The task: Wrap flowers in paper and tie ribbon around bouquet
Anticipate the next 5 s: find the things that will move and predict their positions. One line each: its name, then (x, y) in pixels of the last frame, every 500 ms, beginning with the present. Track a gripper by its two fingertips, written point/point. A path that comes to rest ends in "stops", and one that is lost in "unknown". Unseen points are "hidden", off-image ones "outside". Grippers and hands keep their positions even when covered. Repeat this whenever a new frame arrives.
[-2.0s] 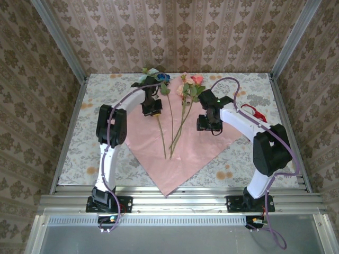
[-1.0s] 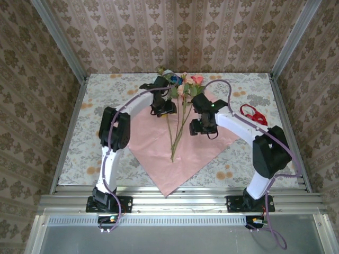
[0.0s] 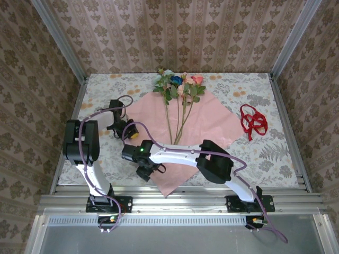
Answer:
pink and purple wrapping paper: (177, 134) (178, 133) (178, 132) (177, 131) (177, 132) (177, 131) (177, 127) stops
robot's left gripper: (137, 135)/(137, 135) (137, 135)/(137, 134) (131, 133)/(138, 127) (137, 160)/(143, 149) (148, 154)/(149, 153) (148, 154)/(148, 154) (148, 153)/(148, 153) (148, 152)/(148, 152) (142, 153)/(142, 149) (137, 151)/(141, 141) (143, 157)/(148, 149)
robot's right gripper: (148, 175)/(158, 162) (156, 172)/(160, 167) (157, 165)/(158, 164) (158, 166)/(160, 165) (158, 166)/(163, 163) (171, 150)/(178, 144) (189, 156)/(194, 144) (179, 162)/(182, 152) (178, 144)/(179, 143) (179, 141)/(179, 141) (181, 143)/(182, 143)

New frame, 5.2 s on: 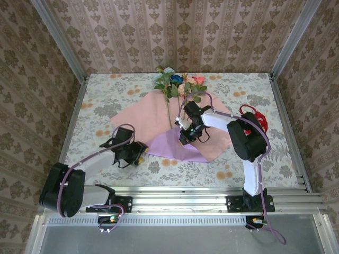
robot's left gripper: (142, 157)/(147, 150) (145, 151)/(145, 151) (144, 151)/(144, 151) (143, 151)/(143, 151) (140, 155)/(143, 148) (137, 148)/(137, 147) (139, 147)/(139, 147) (140, 150)/(140, 150) (146, 145)/(146, 145) (146, 144)/(146, 144) (148, 146)/(149, 146)
robot's right gripper: (182, 144)/(182, 143) (182, 143)/(185, 142) (170, 159)/(174, 150) (156, 155)/(157, 149) (159, 153)/(159, 153) (159, 154)/(159, 154) (159, 154)/(163, 146) (157, 151)/(158, 151) (161, 152)/(163, 152) (161, 161)/(161, 161) (161, 162)/(163, 162)

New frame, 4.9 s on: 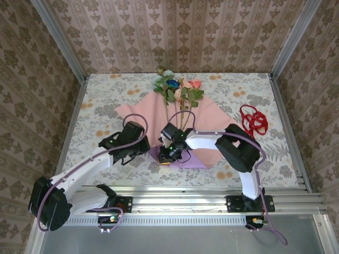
pink and purple wrapping paper: (181, 130) (187, 129) (193, 129) (194, 129) (194, 129) (195, 129) (195, 129) stops
robot's left gripper: (147, 146)/(147, 146) (158, 140)/(158, 140) (174, 142)/(174, 142) (180, 146)/(180, 146) (183, 146)/(183, 146) (178, 144)/(186, 146) (160, 153)/(167, 150) (166, 155)/(171, 152) (171, 153)/(171, 153) stops
robot's right gripper: (161, 162)/(162, 162) (171, 154)/(172, 154) (177, 151)/(178, 152) (194, 130)/(200, 135) (189, 124)/(194, 132) (192, 131)/(192, 131) (195, 134)/(196, 134) (195, 134)/(195, 134) (197, 134)/(200, 137) (184, 160)/(189, 168) (176, 157)/(178, 166)

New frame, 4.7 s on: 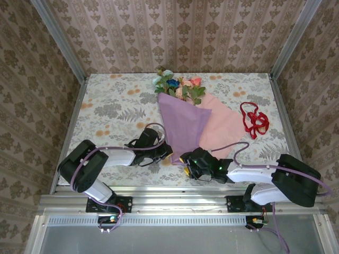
robot's left gripper: (173, 151)/(173, 151) (171, 151)/(171, 151) (170, 151)/(170, 151) (170, 149)/(172, 147) (168, 137)/(170, 135) (169, 123)/(170, 122) (166, 110)/(166, 110) (160, 117)/(164, 111) (167, 157)/(172, 153) (171, 158)/(172, 157) (171, 157)/(171, 157)
robot's right gripper: (181, 159)/(185, 168) (174, 156)/(176, 163) (173, 157)/(173, 157) (174, 156)/(174, 156) (175, 156)/(175, 157) (175, 158)/(175, 159) (175, 159)/(175, 159) (175, 158)/(175, 159) (174, 158)/(174, 158) (174, 158)/(174, 159) (191, 145)/(193, 156)

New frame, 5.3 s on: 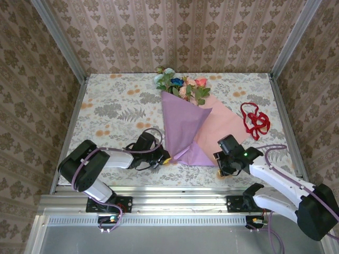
pink and purple wrapping paper: (199, 129) (199, 129) (199, 129) (197, 127) (184, 123) (180, 120) (177, 118) (173, 117) (173, 121) (168, 121) (168, 121)
dark blue rose: (178, 115) (177, 115) (177, 115) (177, 115) (177, 115) (177, 114) (176, 114) (174, 114) (171, 115) stops
peach flower stem: (185, 114) (185, 114) (185, 114) (185, 114) (184, 113) (183, 113) (183, 113) (180, 113) (179, 114) stops
coral pink rose: (193, 114) (192, 114) (192, 114) (191, 113) (190, 113) (189, 113) (187, 112) (185, 112) (184, 115) stops
robot's left gripper: (171, 158)/(171, 157) (168, 152)/(173, 148) (186, 154)/(188, 153) (185, 161)/(187, 160) (183, 160)/(185, 159) (166, 147)/(168, 145) (168, 152)/(168, 151) (165, 150)/(166, 150) (150, 149)/(152, 147) (152, 154)/(152, 154) (152, 155)/(152, 155)
robot's right gripper: (216, 159)/(219, 169) (214, 160)/(216, 167) (214, 161)/(215, 164) (209, 152)/(209, 153) (191, 147)/(191, 148) (184, 143)/(184, 143) (168, 145)/(169, 145) (160, 146)/(161, 146) (155, 144)/(155, 144) (154, 149)/(154, 149) (150, 147)/(151, 147)

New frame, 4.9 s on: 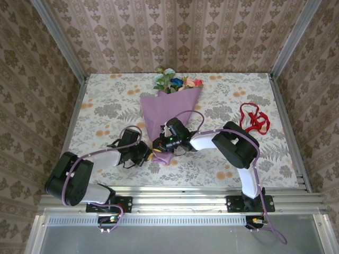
pink and purple wrapping paper: (168, 121) (168, 122) (167, 122) (166, 122) (166, 122) (165, 124) stops
dark blue rose: (171, 115) (168, 116) (168, 116) (168, 116) (167, 116) (167, 117) (166, 117) stops
peach flower stem: (177, 114) (176, 115) (175, 115) (175, 115) (175, 115) (174, 116) (173, 116) (172, 117) stops
coral pink rose: (183, 115) (181, 116) (181, 116) (181, 116) (180, 116) (179, 117) (179, 117) (177, 117) (176, 117) stops
robot's left gripper: (152, 154)/(152, 154) (153, 160)/(153, 160) (143, 139)/(143, 139) (152, 131)/(152, 131) (152, 137)/(152, 137) (151, 139)/(151, 139) (151, 139)/(151, 139) (148, 142)/(149, 141) (161, 151)/(162, 149) (161, 155)/(162, 154) (162, 154)/(162, 154)
robot's right gripper: (151, 148)/(152, 148) (148, 146)/(148, 146) (147, 147)/(148, 148) (145, 147)/(148, 148) (148, 144)/(153, 146) (174, 151)/(180, 155) (168, 145)/(173, 149) (169, 147)/(170, 147) (170, 148)/(170, 148) (171, 144)/(175, 146) (172, 140)/(174, 141)

